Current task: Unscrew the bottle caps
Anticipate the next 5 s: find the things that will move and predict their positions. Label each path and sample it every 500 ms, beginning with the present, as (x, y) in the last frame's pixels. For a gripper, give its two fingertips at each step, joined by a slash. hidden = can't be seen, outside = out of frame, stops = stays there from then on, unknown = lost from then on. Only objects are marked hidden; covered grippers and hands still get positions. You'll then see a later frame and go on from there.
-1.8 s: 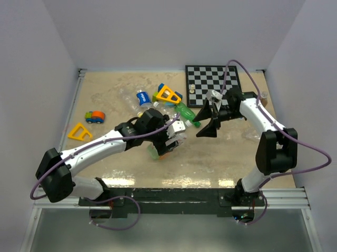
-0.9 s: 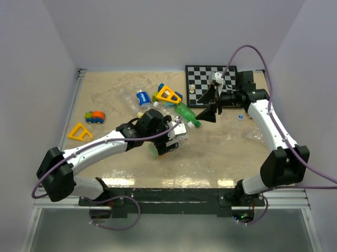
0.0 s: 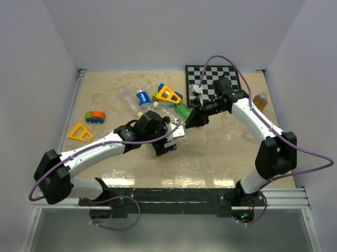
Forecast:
clear bottle with green and orange label: (167, 140) (126, 149) (123, 150) (122, 149) (122, 149) (123, 149) (130, 150) (139, 151) (147, 152) (163, 137) (166, 134)
white bottle cap: hidden hidden hidden hidden hidden hidden (149, 143) (160, 142) (171, 141) (186, 127) (190, 125)
robot's left gripper: (167, 131)/(171, 149) (166, 133)/(169, 145) (139, 121)/(150, 136) (121, 124)/(134, 136) (123, 129)/(136, 143) (124, 135)/(135, 146) (146, 141)/(155, 153) (145, 143)/(154, 158) (148, 149)/(154, 157) (170, 125)/(174, 137) (171, 125)/(175, 138)
robot's right gripper: (186, 125)/(186, 124) (186, 130)/(186, 120) (188, 134)/(187, 121) (188, 137)/(186, 124) (189, 140)/(186, 128) (190, 144)/(186, 132) (192, 144)/(188, 132) (193, 143)/(189, 131) (193, 143)/(189, 131) (195, 128)/(197, 109) (193, 135)/(194, 122)

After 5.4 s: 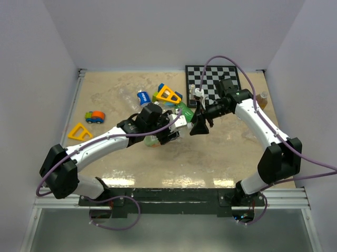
white bottle cap: (190, 125) (190, 127) (192, 129) (192, 131) (191, 130) (190, 128) (190, 128) (189, 127) (189, 127) (189, 128) (190, 129)
robot's right gripper: (190, 134)/(190, 123) (192, 131)/(191, 127) (196, 131)/(194, 125) (199, 136)/(196, 117) (202, 134)/(203, 114) (203, 132)/(206, 116) (200, 123)/(206, 112) (190, 128)/(195, 119) (189, 127)/(191, 123) (189, 128)/(191, 124) (191, 132)/(190, 128)

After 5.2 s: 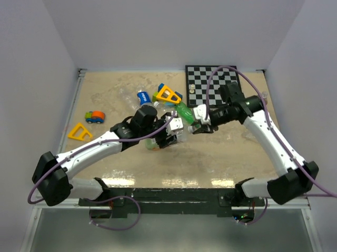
robot's right gripper: (194, 132)/(192, 126) (194, 132)/(192, 126) (199, 138)/(195, 117) (192, 129)/(197, 114) (188, 128)/(194, 120) (189, 128)/(190, 125) (192, 129)/(190, 124) (193, 128)/(191, 122) (195, 130)/(193, 114) (191, 123)/(198, 111) (189, 127)/(195, 119)

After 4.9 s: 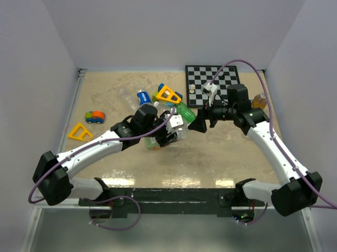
robot's right gripper: (189, 127)/(196, 118) (190, 130)/(192, 127) (189, 132)/(193, 125) (189, 128)/(191, 123) (188, 129)/(191, 124) (191, 130)/(191, 127) (194, 127)/(192, 122) (195, 127)/(193, 122) (196, 134)/(191, 119) (198, 134)/(197, 116) (193, 135)/(194, 121)

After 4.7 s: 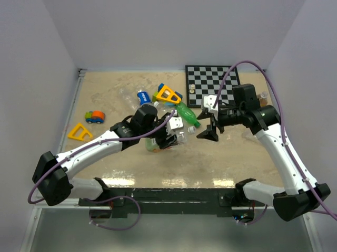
robot's right gripper: (197, 136)/(197, 119) (192, 135)/(194, 122) (192, 133)/(192, 129) (197, 130)/(194, 124) (195, 132)/(193, 127) (198, 139)/(193, 124) (195, 135)/(197, 118) (191, 133)/(194, 122) (193, 133)/(193, 128) (196, 128)/(194, 123) (198, 130)/(195, 125)

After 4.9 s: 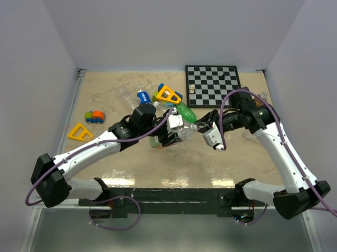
clear bottle with green and orange label: (171, 135) (169, 136) (166, 138) (164, 139) (164, 139) (167, 139) (172, 140) (172, 139) (171, 138) (170, 138) (173, 137)
white bottle cap: (195, 127) hidden hidden hidden hidden hidden (233, 126) hidden hidden hidden hidden
robot's left gripper: (178, 125)/(181, 139) (175, 128)/(178, 142) (173, 126)/(176, 140) (170, 128)/(173, 143) (170, 127)/(174, 142) (173, 129)/(176, 143) (178, 131)/(181, 144) (178, 129)/(182, 141) (177, 128)/(182, 140) (176, 128)/(181, 140) (172, 127)/(179, 142)
robot's right gripper: (198, 128)/(195, 124) (206, 128)/(205, 122) (218, 122)/(220, 117) (229, 127)/(232, 124) (228, 129)/(236, 122) (209, 131)/(208, 111) (188, 144)/(179, 124) (183, 143)/(177, 122) (181, 140)/(178, 119) (181, 135)/(179, 125) (182, 133)/(180, 123)

